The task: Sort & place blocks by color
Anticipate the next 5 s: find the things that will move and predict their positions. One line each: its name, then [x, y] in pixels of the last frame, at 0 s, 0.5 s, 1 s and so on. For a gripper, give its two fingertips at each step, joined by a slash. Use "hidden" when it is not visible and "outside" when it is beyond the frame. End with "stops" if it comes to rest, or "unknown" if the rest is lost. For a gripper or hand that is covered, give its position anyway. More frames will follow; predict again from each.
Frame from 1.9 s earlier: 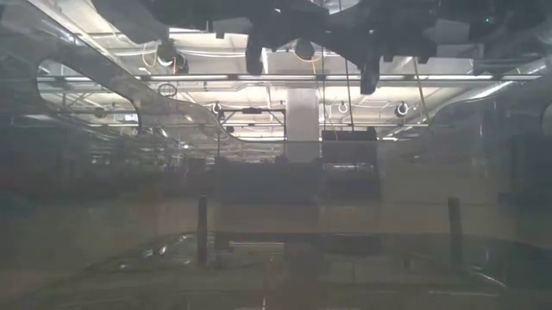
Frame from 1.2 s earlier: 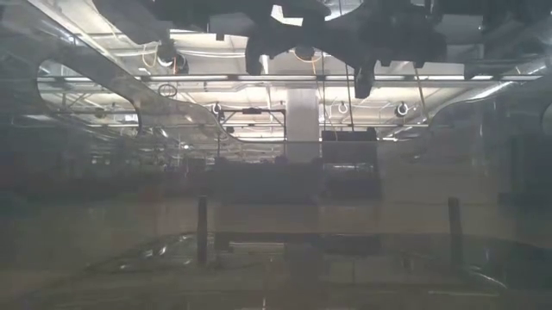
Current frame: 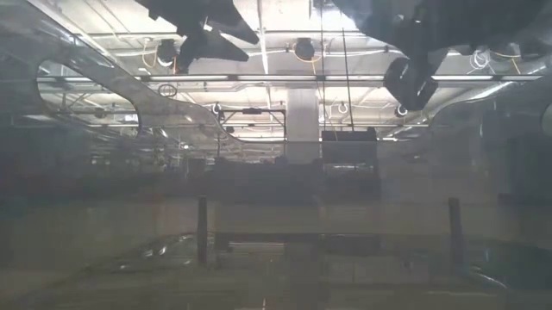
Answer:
blue block: [381, 13] [401, 21] [386, 112] [342, 231] stops
robot's left gripper: [249, 57]/[258, 42] [240, 71]/[250, 55] [236, 61]/[245, 41] [233, 47]/[239, 21] [230, 42]/[236, 16] [230, 41]/[235, 15] stops
robot's right gripper: [366, 37]/[362, 46] [377, 35]/[372, 48] outside/[374, 58] outside/[404, 6] outside outside outside outside outside [510, 94]/[508, 101] outside

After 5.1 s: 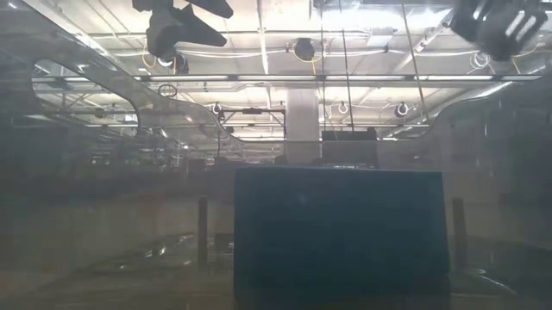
blue block: hidden hidden [461, 21] [474, 24] hidden hidden hidden hidden hidden hidden hidden
robot's left gripper: [226, 43]/[231, 17] [226, 43]/[231, 17] [226, 43]/[231, 17] [226, 43]/[231, 17] [225, 44]/[230, 18] [224, 47]/[229, 22] [217, 56]/[221, 34] [205, 63]/[208, 47] [202, 56]/[204, 41] stops
robot's right gripper: outside outside [493, 18]/[478, 40] [503, 7]/[470, 56] outside outside outside outside outside outside outside

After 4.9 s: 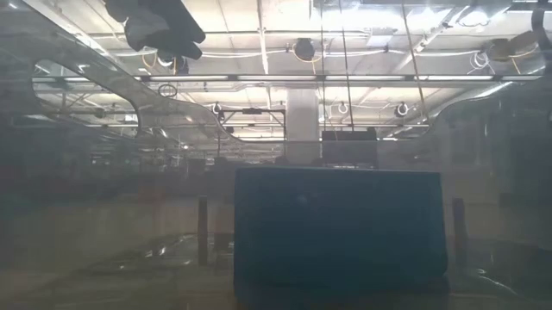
robot's left gripper: [202, 56]/[204, 41] [200, 58]/[202, 44] [201, 57]/[202, 44] [200, 58]/[203, 43] [201, 59]/[203, 45] [199, 77]/[201, 68] [200, 76]/[204, 65] [198, 78]/[206, 63] stops

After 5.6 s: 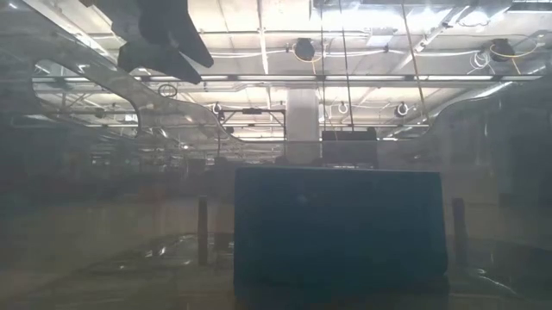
blue block: [342, 231] [342, 231] [342, 231] [342, 231] [342, 231] [342, 231] [370, 236] [376, 237] stops
blue block: hidden hidden hidden hidden hidden [397, 22] [523, 192] [548, 226] stops
robot's left gripper: [202, 81]/[212, 66] [201, 81]/[212, 66] [202, 81]/[212, 66] [202, 80]/[211, 66] [202, 80]/[211, 67] [202, 81]/[210, 67] [195, 92]/[206, 80] [170, 128]/[187, 126] [143, 159]/[162, 162] [150, 174]/[169, 177] [151, 180]/[170, 183]
robot's right gripper: outside outside outside outside/[544, 3] outside/[420, 12] [385, 42]/[369, 85] outside/[354, 32] outside [434, 54]/[421, 83] [444, 52]/[427, 85] [445, 54]/[426, 82]

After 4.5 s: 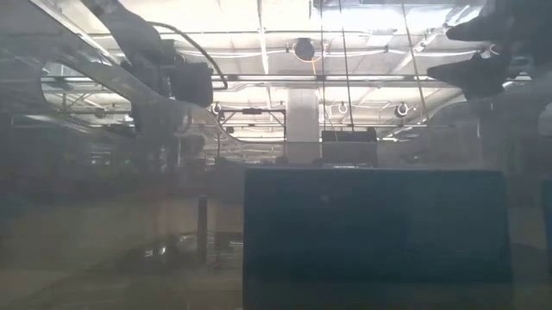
robot's left gripper: [150, 174]/[169, 177] [151, 180]/[170, 183] [146, 182]/[165, 186] [141, 186]/[159, 190] [148, 189]/[156, 190] [152, 187]/[160, 190] [184, 157]/[188, 157] [192, 105]/[192, 105] [180, 112]/[180, 112] [180, 130]/[190, 128] [125, 164]/[137, 169]
robot's right gripper: [444, 52]/[427, 85] [445, 54]/[426, 82] [432, 62]/[417, 87] [430, 63]/[416, 87] [430, 63]/[416, 87] [430, 63]/[416, 87] [429, 65]/[416, 89] [426, 68]/[413, 91] stops

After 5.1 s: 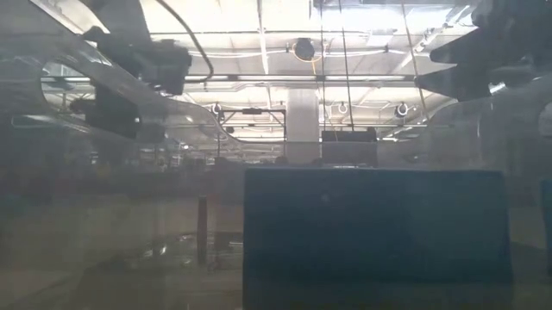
robot's left gripper: [110, 162]/[121, 169] [161, 167]/[174, 167] [198, 177]/[216, 170] [200, 183]/[219, 175] [203, 193]/[221, 185] [201, 197]/[220, 191] [201, 199]/[206, 198] [198, 183]/[202, 182] [191, 168]/[194, 168] [176, 150]/[180, 149] [152, 127]/[156, 123]

